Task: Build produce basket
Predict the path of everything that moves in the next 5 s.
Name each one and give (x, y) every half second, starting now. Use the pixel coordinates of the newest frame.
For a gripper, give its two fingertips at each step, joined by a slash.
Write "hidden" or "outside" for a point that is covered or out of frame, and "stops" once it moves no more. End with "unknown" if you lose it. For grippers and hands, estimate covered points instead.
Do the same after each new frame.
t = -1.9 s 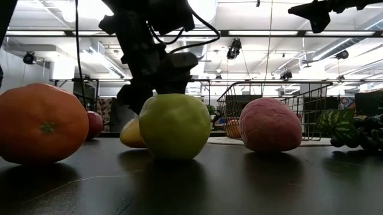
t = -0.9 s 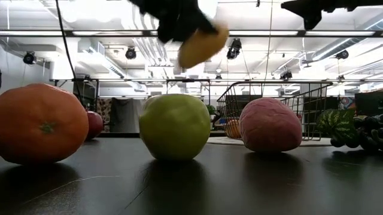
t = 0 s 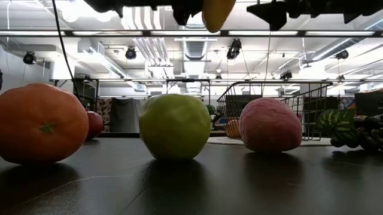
yellow mango: (218, 7) (214, 8) (213, 7) (212, 7) (213, 16) (228, 43) (246, 64) (248, 66) (253, 72) (263, 90) (273, 109)
left gripper: (211, 2)/(224, 0) (209, 5)/(218, 0) (209, 5)/(217, 0) (208, 5)/(216, 0) (208, 6)/(209, 0) (208, 4)/(201, 0) stops
right gripper: (246, 9)/(253, 0) (232, 5)/(237, 0) (223, 6)/(226, 0) (215, 8)/(218, 0) (215, 15)/(219, 8) (226, 38)/(227, 38) (241, 58)/(240, 61) (243, 61)/(242, 64) (248, 66)/(247, 69) (257, 83)/(257, 87) (264, 99)/(266, 103)

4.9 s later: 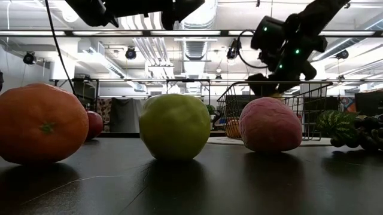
left gripper: (205, 1)/(199, 0) (207, 8)/(201, 0) (208, 15)/(203, 0) (199, 48)/(202, 29) (177, 85)/(191, 68) (150, 100)/(168, 93) (151, 100)/(168, 92) (135, 87)/(145, 82) (123, 70)/(123, 61) (119, 42)/(92, 7) (75, 49)/(23, 0)
right gripper: (265, 102)/(266, 106) (261, 89)/(266, 91) (257, 76)/(266, 77) (257, 63)/(263, 64) (255, 55)/(257, 57) (247, 54)/(248, 55) (257, 32)/(259, 33) (268, 28)/(269, 30) (276, 25)/(277, 28) stops

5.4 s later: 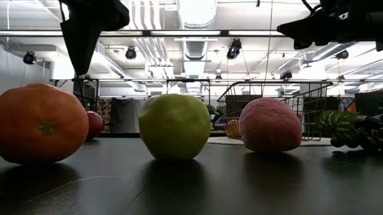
orange: (40, 124) (40, 124) (37, 124) (61, 107) (154, 37) (199, 5) stops
left gripper: (81, 75)/(9, 0) (82, 95)/(0, 32) (81, 115)/(0, 90) (85, 106)/(31, 114) outside (200, 7)/(209, 2) stops
right gripper: (276, 27)/(277, 30) (276, 27)/(277, 30) (276, 27)/(277, 30) (276, 27)/(277, 30) (269, 23)/(273, 19) (246, 8)/(253, 5) (225, 2)/(230, 0) (210, 5)/(211, 0) (209, 4)/(209, 0) stops

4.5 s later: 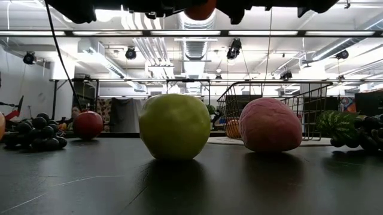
orange: (199, 5) (200, 6) (200, 8) (200, 12) (199, 21) (202, 23) (223, 34) (255, 87) (253, 112) (249, 117) (245, 121)
left gripper: (200, 4)/(208, 0) (200, 6)/(209, 1) (200, 7)/(209, 3) (200, 11)/(209, 7) (200, 19)/(209, 17) (200, 26)/(207, 27) (205, 34)/(208, 32) (200, 24)/(202, 22) stops
right gripper: (206, 2)/(207, 0) (206, 2)/(207, 0) (206, 3)/(207, 0) (205, 5)/(205, 0) (203, 11)/(200, 1) (205, 13)/(203, 5) (221, 23)/(222, 18) (248, 78)/(249, 73) (244, 103)/(249, 104) (241, 105)/(248, 107) (238, 105)/(247, 108)

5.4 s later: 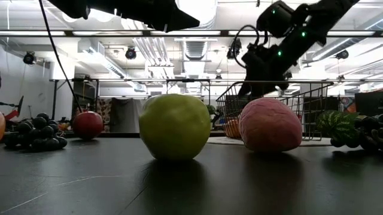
bunch of dark grapes: (36, 134) (36, 134) (36, 134) (36, 134) (36, 134) (36, 134) (38, 134) (58, 119) (128, 56) (181, 16) (199, 12)
left gripper: (198, 24)/(200, 22) (197, 32)/(199, 29) (163, 82)/(167, 75) (30, 104)/(68, 109) (28, 127)/(69, 125) (35, 127)/(64, 125) (46, 126)/(60, 124) (75, 104)/(81, 103) (132, 39)/(137, 39) outside outside
right gripper: (238, 97)/(250, 102) (241, 59)/(245, 66) (249, 33)/(251, 26) (249, 33)/(251, 26) (249, 33)/(251, 26) (250, 35)/(252, 28) (250, 36)/(253, 29) (248, 36)/(251, 28) (239, 32)/(241, 24) (231, 25)/(234, 15) (213, 19)/(217, 5)

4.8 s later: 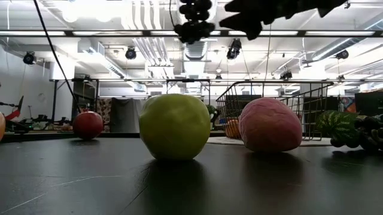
bunch of dark grapes: (195, 13) (206, 12) (203, 13) (199, 15) (203, 18) (232, 46) (246, 78) (242, 102) (239, 111) stops
left gripper: outside outside outside outside outside (191, 7)/(187, 0) (187, 10)/(184, 0) (186, 10)/(186, 5) (186, 11)/(187, 8) (185, 16)/(186, 13) (184, 21)/(186, 18)
right gripper: (219, 23)/(224, 8) (203, 13)/(205, 0) (203, 11)/(204, 0) (203, 10)/(203, 0) (208, 8)/(208, 0) (232, 35)/(234, 36) (241, 70)/(245, 73) (237, 90)/(246, 94) (235, 85)/(241, 88) (240, 59)/(246, 66) (251, 25)/(254, 39)

